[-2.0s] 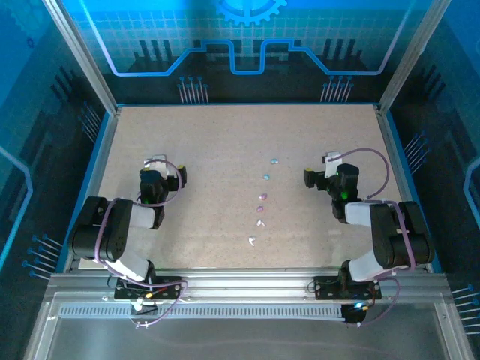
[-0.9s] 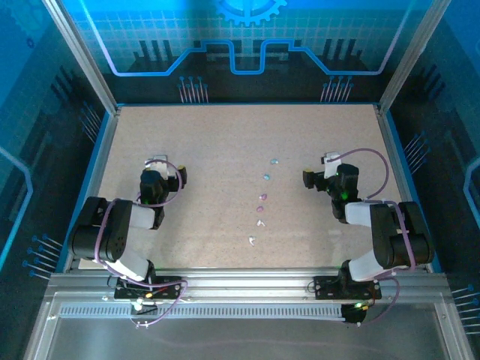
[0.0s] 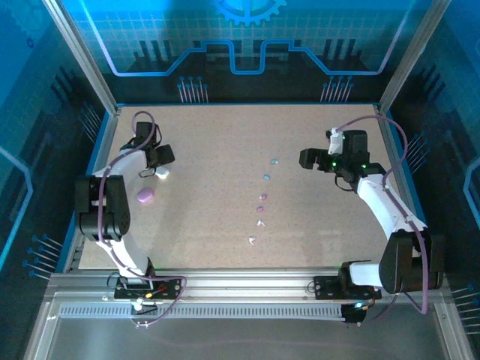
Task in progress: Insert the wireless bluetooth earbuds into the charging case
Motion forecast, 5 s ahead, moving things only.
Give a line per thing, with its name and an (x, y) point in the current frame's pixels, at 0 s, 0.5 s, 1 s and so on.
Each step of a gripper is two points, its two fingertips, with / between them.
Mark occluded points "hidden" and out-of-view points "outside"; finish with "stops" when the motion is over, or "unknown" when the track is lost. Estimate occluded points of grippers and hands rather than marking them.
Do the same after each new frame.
pale pink charging case: (162, 173) (162, 173) (163, 173) (163, 174) (195, 178) (213, 191) (224, 203) (224, 203) (224, 203) (228, 194) (234, 177)
robot's left gripper: (148, 163)/(167, 156) (153, 162)/(175, 161) (157, 171)/(175, 172) (159, 172)/(173, 172) (189, 174)/(201, 176) (219, 193)/(232, 196) (214, 192)/(233, 193) (185, 180)/(204, 174) (172, 181)/(193, 173) (173, 181)/(194, 173) (191, 167)/(209, 164)
robot's right gripper: (303, 156)/(326, 158) (302, 167)/(325, 171) (301, 172)/(324, 176) (301, 174)/(324, 178) (299, 173)/(321, 179) (291, 177)/(312, 182) (269, 189)/(284, 183) (234, 208)/(242, 189) (224, 210)/(229, 192) (225, 208)/(228, 197) (230, 184)/(234, 170)

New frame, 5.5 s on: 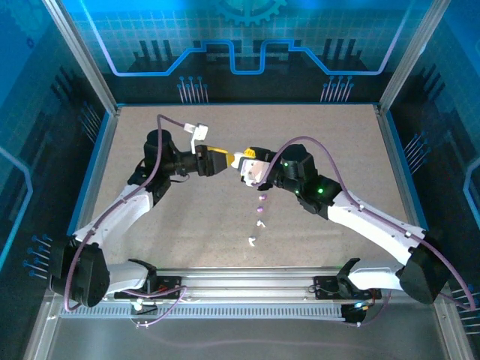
pale pink charging case: (240, 161) (239, 161) (239, 161) (239, 161) (238, 162) (237, 165) (237, 164) (238, 161) (238, 159) (231, 158) (222, 156)
robot's left gripper: (228, 153)/(234, 158) (239, 160)/(242, 165) (242, 164)/(244, 167) (242, 164)/(244, 167) (243, 164)/(244, 166) (238, 164)/(240, 168) (240, 161)/(242, 167) (241, 160)/(243, 165) (241, 161)/(243, 166) (238, 162)/(240, 167) (226, 156)/(229, 162)
robot's right gripper: (242, 169)/(246, 154) (242, 170)/(245, 154) (241, 170)/(244, 155) (241, 170)/(244, 155) (241, 171)/(244, 154) (255, 151)/(268, 132) (247, 162)/(256, 151) (243, 161)/(252, 152) (241, 152)/(251, 142) (258, 142)/(272, 133) (266, 185)/(276, 183)

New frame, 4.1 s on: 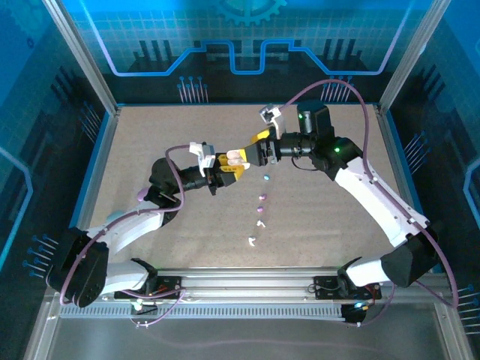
pale pink charging case: (238, 159) (229, 157) (221, 155) (217, 155) (218, 155) (217, 155) (219, 155) (223, 157) stops
pale pink earbud: (260, 223) (260, 223) (260, 223) (260, 223) (260, 223) (260, 223) (270, 224) (289, 223) stops
robot's left gripper: (242, 161)/(243, 167) (236, 162)/(238, 167) (224, 156)/(227, 161) (220, 155)/(224, 161) (221, 156)/(224, 161) (220, 156)/(224, 161) (221, 156)/(224, 161) (225, 158)/(229, 163) stops
robot's right gripper: (241, 151)/(252, 141) (268, 140)/(281, 134) (263, 196)/(272, 193) (258, 221)/(266, 216) (257, 225)/(265, 220) (257, 225)/(264, 219) (265, 224)/(272, 220) (284, 221)/(292, 220) stops

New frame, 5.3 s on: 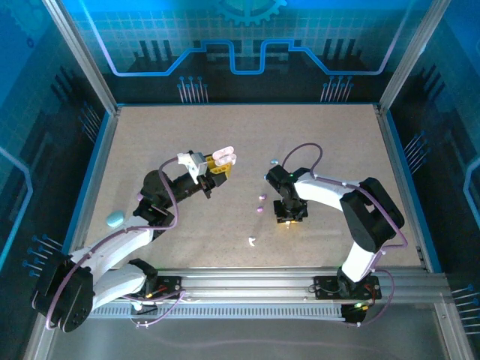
pale pink charging case: (224, 157) (225, 157) (240, 160) (247, 160) (254, 159) stops
pale pink earbud: (287, 223) (287, 223) hidden hidden hidden hidden hidden hidden hidden (261, 159) hidden
robot's left gripper: (227, 159)/(230, 164) (227, 159)/(231, 164) (242, 163)/(245, 168) (259, 165)/(262, 171) (260, 162)/(263, 168) stops
robot's right gripper: (283, 221)/(292, 221) (284, 221)/(291, 221) (286, 181)/(294, 180) (276, 147)/(284, 144) (267, 150)/(274, 147) (264, 152)/(271, 149) (261, 156)/(268, 152) (257, 160)/(268, 154) (260, 156)/(274, 151) (266, 153)/(277, 150) (261, 154)/(271, 153)

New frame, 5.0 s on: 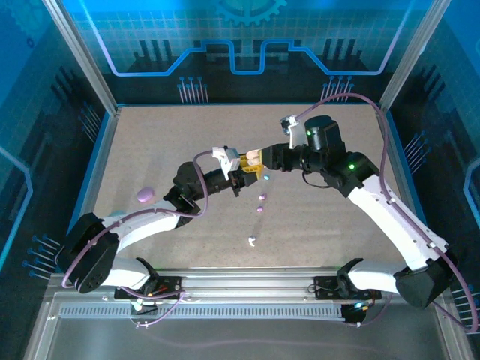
pale pink charging case: (257, 158) (252, 158) (247, 157) (234, 156) (223, 157) (216, 155) (215, 154) (215, 155) (216, 155) stops
pale pink earbud: hidden hidden (251, 157) (240, 156) (229, 156) (222, 154) (221, 154) (221, 154) (222, 155) stops
pale pink earbud: (251, 241) (251, 241) (251, 241) (251, 241) (251, 241) (251, 241) (251, 241) (252, 241) (263, 237) (274, 233) (274, 233)
robot's left gripper: (260, 160)/(262, 165) (259, 161)/(261, 166) (253, 159)/(256, 164) (234, 156)/(238, 161) (225, 159)/(229, 164) (217, 155)/(222, 160) (216, 156)/(221, 160) (216, 156)/(221, 160) (219, 157)/(224, 161) stops
robot's right gripper: (261, 154)/(271, 153) (266, 152)/(280, 148) (283, 154)/(308, 149) (282, 196)/(299, 199) (259, 231)/(273, 229) (249, 238)/(261, 235) (247, 241)/(258, 238) (250, 240)/(258, 238) (264, 232)/(271, 231) (272, 230)/(279, 230) (271, 230)/(280, 229)

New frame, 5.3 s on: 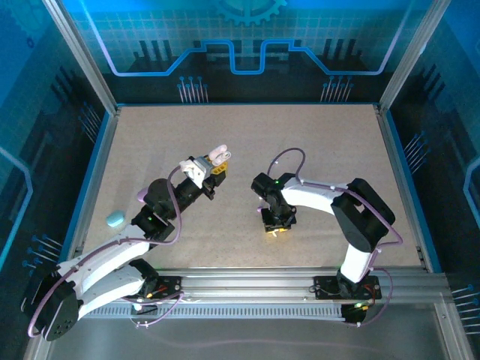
pale pink charging case: (220, 156) (220, 156) (220, 156) (220, 156) (221, 156) (222, 157) (243, 157) (266, 159) (271, 159) stops
pale pink earbud: (226, 155) (226, 155) (226, 155) (226, 155) (227, 156) (228, 156) (249, 157) (269, 160) hidden hidden hidden
robot's left gripper: (221, 157)/(225, 161) (221, 157)/(225, 161) (221, 157)/(225, 161) (221, 157)/(225, 161) (221, 157)/(226, 162) (223, 158)/(228, 162) (244, 159)/(248, 163) (271, 162)/(276, 167) stops
robot's right gripper: (272, 230)/(280, 229) (271, 228)/(280, 227) (271, 228)/(280, 227) (271, 229)/(280, 228) (271, 230)/(279, 229) (273, 227)/(280, 226) (280, 175)/(287, 175) (273, 153)/(279, 153) (270, 156)/(276, 156) stops

